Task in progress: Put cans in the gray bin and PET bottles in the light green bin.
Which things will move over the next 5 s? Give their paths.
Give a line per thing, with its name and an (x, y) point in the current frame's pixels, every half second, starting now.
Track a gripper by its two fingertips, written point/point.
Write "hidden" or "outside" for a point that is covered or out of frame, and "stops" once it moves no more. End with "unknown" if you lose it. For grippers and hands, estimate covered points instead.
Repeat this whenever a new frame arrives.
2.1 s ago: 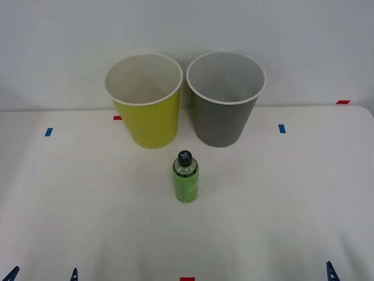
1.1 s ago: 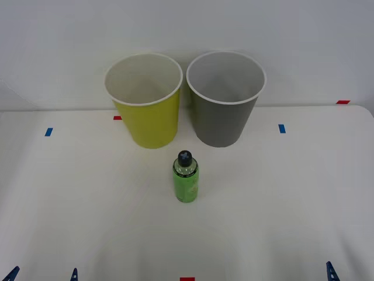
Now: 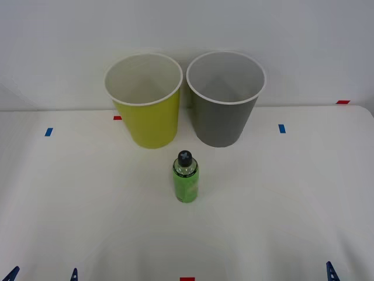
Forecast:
robot's left gripper: (73, 271)/(20, 269) (73, 271)/(20, 269) (73, 271)/(20, 269) (73, 271)/(20, 269) (73, 271)/(20, 269) (82, 272)/(31, 263) (113, 257)/(74, 236) (153, 226)/(121, 203) (169, 213)/(139, 188) (179, 207)/(150, 181) (187, 196)/(158, 173)

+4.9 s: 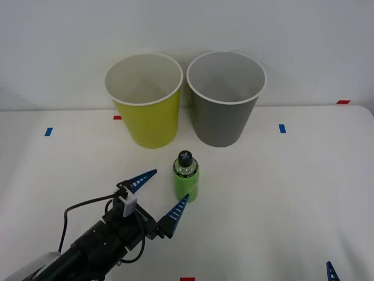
green PET bottle with black cap: (186, 177) (186, 177) (186, 177) (187, 177) (189, 177) (188, 172) (172, 162) (136, 142) (108, 111) (90, 76) (92, 40)
robot's left gripper: (186, 196)/(157, 173) (200, 187)/(170, 164) (211, 180)/(181, 158) (215, 179)/(185, 156) (204, 169)/(195, 162) (203, 168)/(197, 163) (189, 160)/(183, 154) (152, 136)/(145, 131) (119, 102)/(111, 98) (106, 72)/(97, 68) (104, 27)/(95, 23)

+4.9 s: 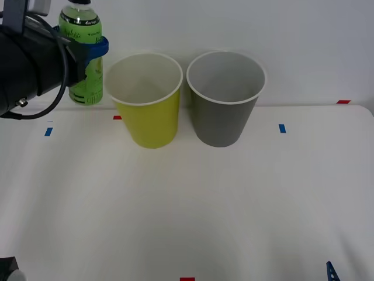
green PET bottle with black cap: (82, 47) (118, 20) (149, 28) (148, 46) (147, 65) (146, 82) (145, 97) (144, 111) (143, 119) stops
robot's left gripper: (100, 39)/(90, 35) (133, 10)/(124, 6) (161, 18)/(153, 15) (157, 17)/(149, 15) (162, 19)/(144, 13) (172, 22)/(133, 10) (151, 51)/(108, 38) (145, 106)/(103, 93) (142, 134)/(101, 123) (134, 147)/(94, 139) (131, 163)/(91, 154)

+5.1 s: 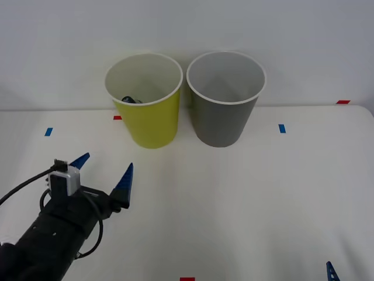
robot's left gripper: (130, 166)/(90, 157) (121, 191)/(81, 176) (107, 216)/(66, 203) (98, 238)/(54, 227) (94, 252)/(45, 244) (93, 260)/(43, 251) stops

